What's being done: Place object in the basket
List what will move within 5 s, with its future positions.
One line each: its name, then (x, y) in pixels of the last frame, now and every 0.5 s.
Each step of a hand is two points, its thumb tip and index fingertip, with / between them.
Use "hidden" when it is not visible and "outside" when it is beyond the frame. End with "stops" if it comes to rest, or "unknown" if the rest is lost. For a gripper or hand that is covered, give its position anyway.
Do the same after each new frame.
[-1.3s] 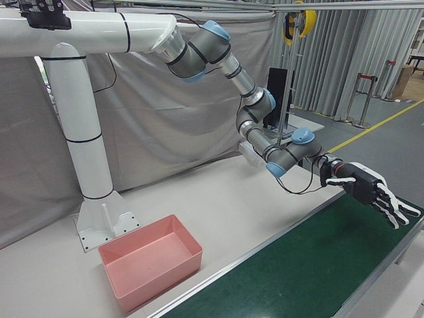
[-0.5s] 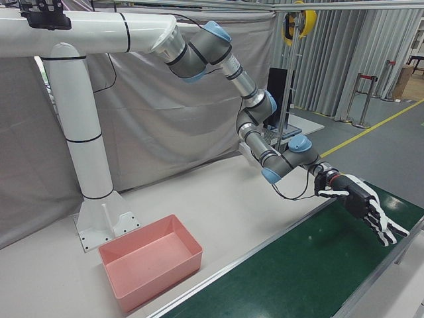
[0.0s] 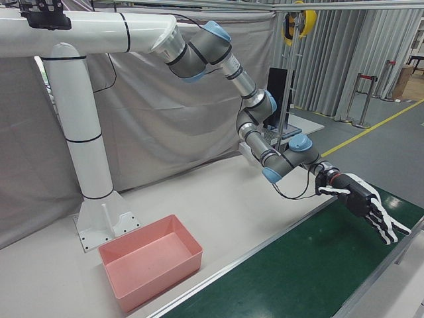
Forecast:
five-fingered robot hand: (319, 189)/(410, 233) (319, 189)/(411, 232) (319, 189)/(411, 232) (319, 189)/(412, 232) (319, 188)/(413, 233) (319, 188)/(413, 233) (319, 188)/(414, 233) (319, 188)/(414, 233) (319, 188)/(414, 234) (319, 190)/(415, 237) (319, 192)/(416, 240)

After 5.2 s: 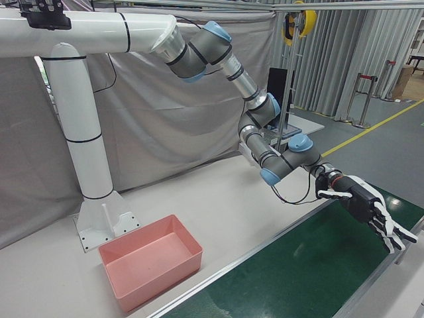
iced tea bottle with yellow cap: hidden hidden hidden (219, 310) (234, 299) (246, 291) (255, 284) (261, 280) (266, 276) (234, 268) (178, 258)
five-fingered robot hand: (319, 192)/(417, 240) (303, 208)/(403, 267) (287, 223)/(389, 294) (272, 237)/(374, 317) (262, 242)/(353, 317) (256, 244)/(338, 317) (252, 244)/(327, 317) (251, 255)/(303, 308) (250, 269)/(274, 295) (220, 266)/(228, 285) (171, 250)/(169, 276)

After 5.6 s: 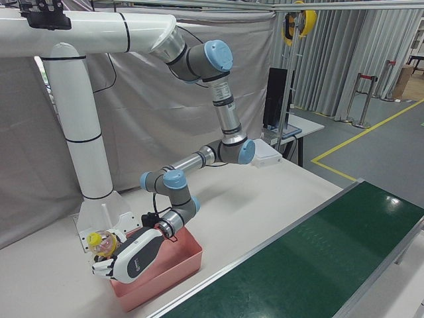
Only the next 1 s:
iced tea bottle with yellow cap: (106, 246) (125, 241) (142, 237)
five-fingered robot hand: (108, 231)/(93, 265) (125, 226)/(112, 254) (140, 223)/(129, 243)

